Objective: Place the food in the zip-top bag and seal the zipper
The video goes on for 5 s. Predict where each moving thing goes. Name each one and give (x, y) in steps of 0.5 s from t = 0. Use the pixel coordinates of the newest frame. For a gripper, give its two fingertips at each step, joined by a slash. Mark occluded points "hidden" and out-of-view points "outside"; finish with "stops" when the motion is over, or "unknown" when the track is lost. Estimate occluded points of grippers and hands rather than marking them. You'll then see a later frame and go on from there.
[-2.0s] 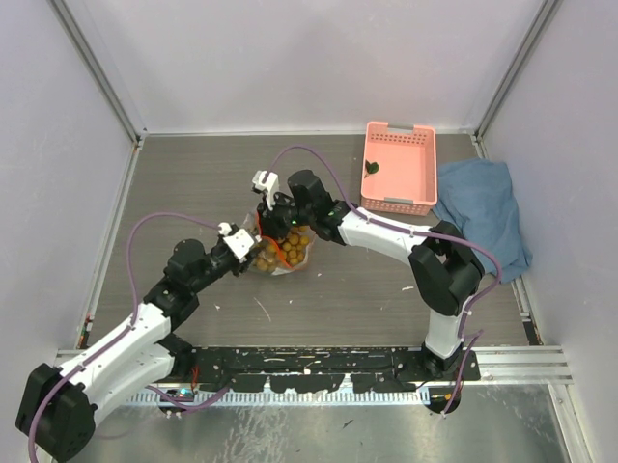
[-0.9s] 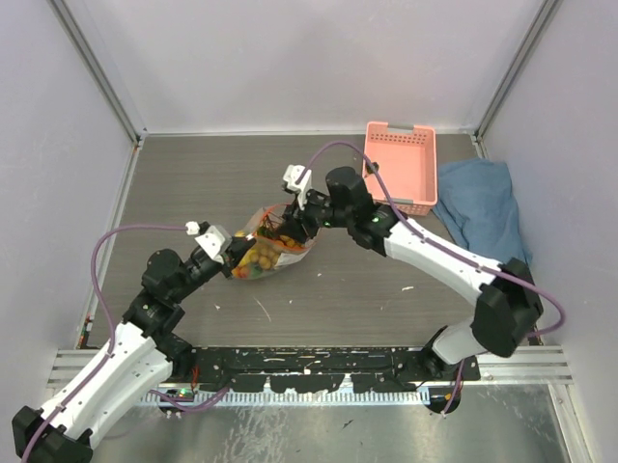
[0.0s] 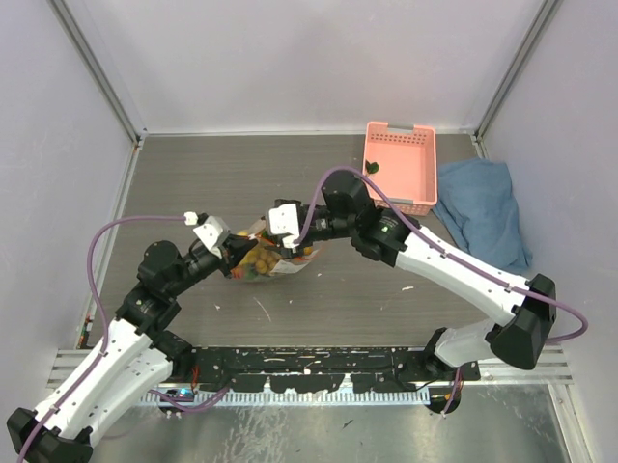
clear zip-top bag with orange zipper: (272, 252) (274, 256) (274, 253) (276, 250) (279, 247) (282, 245) (286, 244) (289, 243) (289, 244) (288, 245) (291, 240)
bunch of small brown fruits: (273, 257) (275, 259) (275, 258) (278, 256) (284, 253) (288, 251) (290, 250) (292, 248) (293, 247) (294, 247) (296, 243)
yellow lemon: (246, 252) (246, 254) (244, 246) (245, 242) (251, 241) (255, 240) (259, 237) (263, 235) (264, 239) (265, 244) (267, 236)
robot's left gripper: (256, 238)/(256, 239) (256, 239)/(257, 240) (254, 238)/(255, 239) (245, 229)/(245, 230) (249, 224)/(267, 244) (268, 228)/(280, 247) (278, 235)/(278, 236) (268, 225)/(268, 226) (267, 221)/(282, 241) (284, 227)/(285, 229) (275, 221)/(276, 222)
robot's right gripper: (264, 246)/(261, 220) (255, 245)/(251, 232) (254, 238)/(254, 234) (273, 231)/(273, 227) (281, 232)/(281, 228) (277, 234)/(277, 230) (279, 232)/(279, 228) (290, 228)/(290, 224) (292, 229)/(292, 225) (286, 230)/(286, 226) (289, 223)/(289, 219)

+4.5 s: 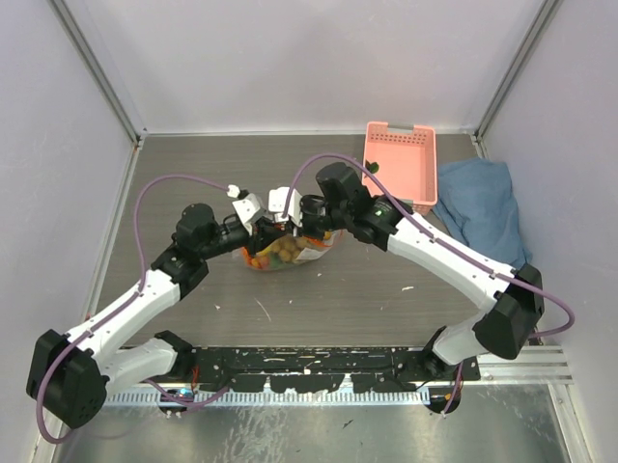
clear zip-top bag with orange zipper: (288, 245) (291, 241) (294, 236) (294, 235) (291, 236) (291, 235) (296, 235) (311, 239) (317, 241) (318, 242) (311, 242)
bunch of small brown fruits: (294, 247) (296, 243) (298, 239) (299, 238) (299, 238) (300, 237) (306, 237) (317, 241) (323, 242) (323, 243) (316, 245)
yellow lemon: (265, 244) (267, 236) (269, 229) (270, 227) (270, 230) (271, 230) (274, 227) (285, 222) (289, 225) (289, 228) (283, 233)
robot's left gripper: (283, 227)/(286, 230) (276, 222)/(277, 222) (262, 217)/(267, 219) (275, 210)/(288, 226) (288, 220)/(289, 221) (280, 214)/(281, 215) (272, 207)/(273, 207) (271, 201)/(283, 218) (286, 205)/(294, 226) (299, 218)/(299, 220) (292, 217)/(292, 218)
robot's right gripper: (286, 230)/(286, 226) (288, 223)/(289, 219) (297, 219)/(298, 215) (294, 223)/(295, 219) (294, 223)/(294, 219) (296, 219)/(297, 216) (308, 216)/(309, 213) (297, 207)/(299, 203) (297, 217)/(298, 213) (297, 218)/(298, 214) (315, 215)/(319, 208)

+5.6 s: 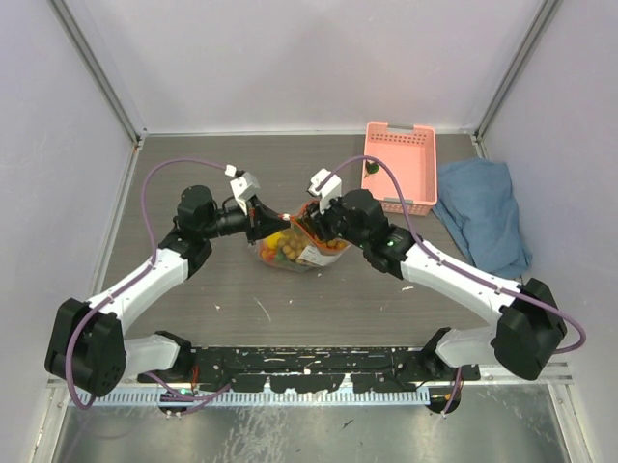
clear zip-top bag with orange zipper: (300, 239) (299, 238) (297, 237) (293, 239) (288, 243) (286, 247) stops
bunch of small brown fruits: (304, 245) (302, 244) (300, 243) (298, 245) (295, 249) stops
yellow lemon: (275, 237) (273, 236) (272, 235) (267, 237) (259, 240) (257, 243) (257, 246) (256, 247) stops
robot's left gripper: (289, 221)/(289, 222) (285, 219)/(285, 220) (284, 220)/(284, 221) (283, 220)/(283, 221) (282, 221)/(282, 222) (272, 221)/(272, 221) (274, 225)/(274, 226) (270, 225)/(271, 226) (268, 224)/(268, 225) (268, 225)/(268, 226) (269, 229)/(269, 230)
robot's right gripper: (305, 219)/(312, 212) (291, 232)/(292, 231) (302, 216)/(310, 209) (296, 221)/(297, 220) (282, 227)/(282, 226) (286, 235)/(286, 235) (278, 238)/(279, 237) (278, 240)/(283, 229) (288, 245)/(294, 227) (280, 235)/(283, 212) (269, 230)/(267, 215)

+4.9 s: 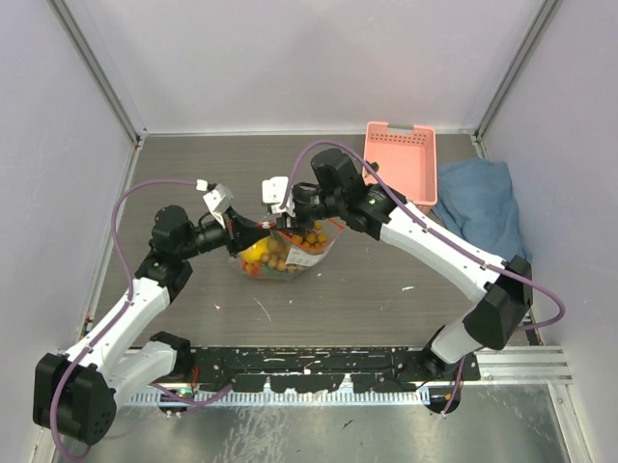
clear zip-top bag with orange zipper: (287, 250) (284, 250) (280, 248) (280, 243) (290, 236) (306, 228) (316, 228) (316, 236) (311, 237) (300, 237) (294, 225)
bunch of small brown fruits: (293, 249) (291, 249) (287, 248) (286, 245) (294, 240) (306, 233) (315, 233) (312, 241) (304, 242) (295, 241) (291, 231)
yellow lemon: (254, 250) (253, 250) (251, 247) (252, 241) (265, 230) (283, 218) (291, 216) (290, 229) (287, 235) (280, 235) (273, 227)
robot's left gripper: (268, 229)/(269, 230) (269, 231)/(269, 232) (262, 228)/(262, 229) (252, 222)/(253, 222) (242, 218)/(243, 218) (238, 209)/(246, 213) (282, 197)/(291, 216) (304, 213)/(305, 235) (304, 228)/(304, 229) (286, 223)/(287, 224) (273, 212)/(273, 213)
robot's right gripper: (271, 229)/(270, 210) (265, 229)/(264, 225) (273, 227)/(273, 226) (295, 220)/(296, 219) (313, 217)/(313, 215) (329, 214)/(330, 213) (325, 221)/(326, 219) (319, 228)/(319, 226) (319, 230)/(320, 228) (329, 226)/(330, 225) (337, 211)/(338, 210)

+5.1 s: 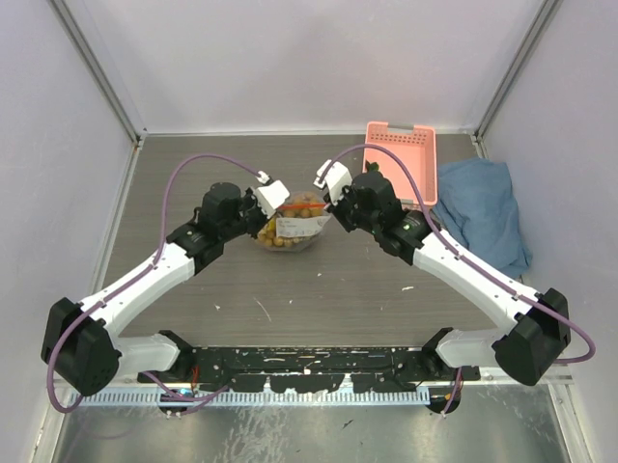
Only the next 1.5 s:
clear zip-top bag with orange zipper: (293, 223) (291, 231) (288, 264) (287, 265)
bunch of small brown fruits: (291, 229) (290, 234) (299, 266) (300, 267)
yellow lemon: (271, 225) hidden (259, 264) (260, 264)
peach: (305, 204) (298, 210) (293, 233) (295, 234)
robot's left gripper: (271, 209)/(271, 210) (265, 220)/(276, 232) (205, 224)/(240, 240) (149, 258)/(184, 260)
robot's right gripper: (335, 207)/(336, 206) (330, 221)/(334, 216) (359, 218)/(387, 204) (418, 227)/(457, 230)

